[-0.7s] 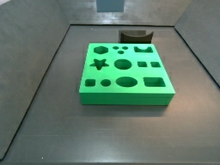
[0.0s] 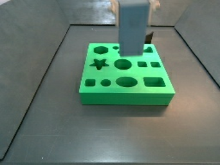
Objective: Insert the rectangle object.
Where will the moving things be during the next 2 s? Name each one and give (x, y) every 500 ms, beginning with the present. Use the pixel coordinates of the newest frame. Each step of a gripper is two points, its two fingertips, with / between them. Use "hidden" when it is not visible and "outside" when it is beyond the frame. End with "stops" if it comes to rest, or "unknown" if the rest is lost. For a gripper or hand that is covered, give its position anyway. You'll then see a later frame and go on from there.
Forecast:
blue rectangular block: (133, 28) (144, 53) (153, 65) (158, 65) (160, 72)
robot gripper: (117, 27)/(149, 26) (130, 53)/(159, 53) (139, 65)/(166, 64) (145, 64)/(172, 64) (146, 72)/(172, 72)

